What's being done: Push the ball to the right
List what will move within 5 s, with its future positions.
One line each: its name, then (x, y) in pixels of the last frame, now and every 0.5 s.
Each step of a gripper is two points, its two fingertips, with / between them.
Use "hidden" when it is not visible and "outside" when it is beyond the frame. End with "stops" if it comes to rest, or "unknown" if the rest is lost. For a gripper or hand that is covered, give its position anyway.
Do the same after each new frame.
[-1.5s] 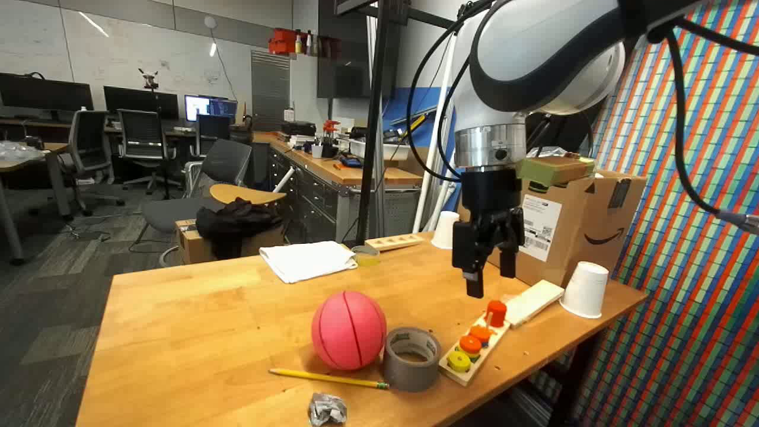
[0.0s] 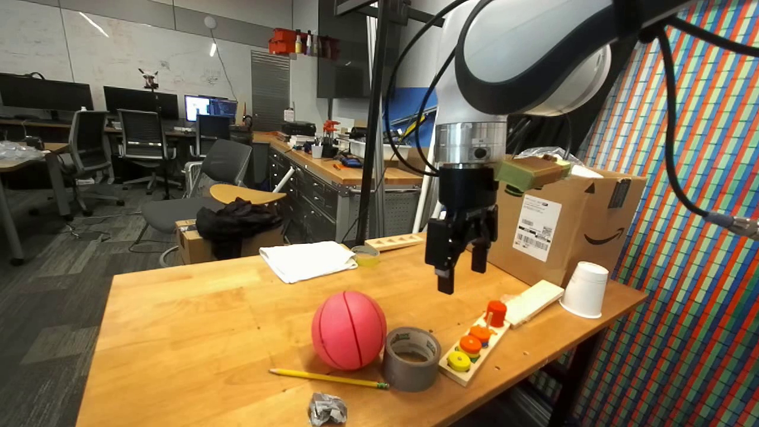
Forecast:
pink basketball: (349, 330) (349, 330) (349, 330) (349, 330) (349, 330) (358, 320) (405, 305) (426, 303) (411, 303) (380, 307) (330, 320)
gray duct tape roll: (412, 358) (412, 358) (412, 358) (412, 358) (412, 358) (413, 357) (427, 358) stops
gripper: (480, 271)/(450, 291) (404, 276)/(372, 304) (371, 277)/(324, 310) (346, 287)/(286, 315) (368, 315)/(310, 336) (390, 298)/(338, 316) (483, 262)/(439, 278) (496, 253)/(452, 269) (441, 274)/(388, 296) (394, 299)/(339, 321) (347, 307)/(294, 331)

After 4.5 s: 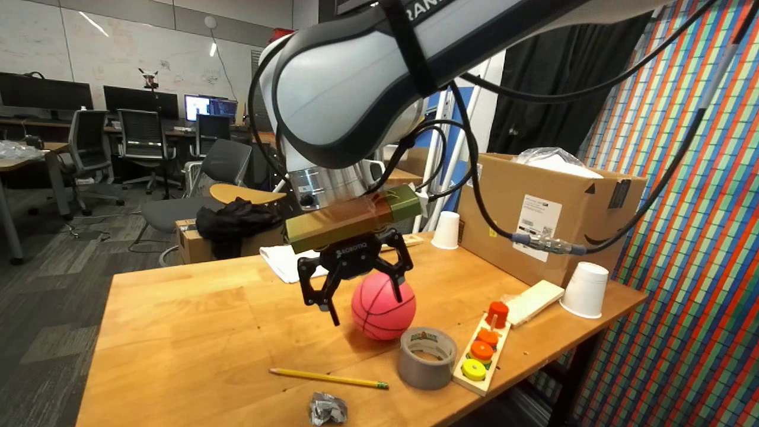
pink basketball: (383, 306) (332, 319) (301, 332) (337, 321) (372, 309) (390, 305) (389, 306) (383, 305) (423, 288) (457, 259) (463, 246)
gripper: (398, 299)/(342, 320) (350, 306)/(297, 330) (296, 332)/(236, 369) (274, 345)/(229, 387) (285, 372)/(266, 407) (322, 343)/(316, 362) (331, 321)/(342, 342) (342, 317)/(367, 338) (396, 266)/(426, 283) (428, 209)/(462, 231) (413, 253)/(447, 284)

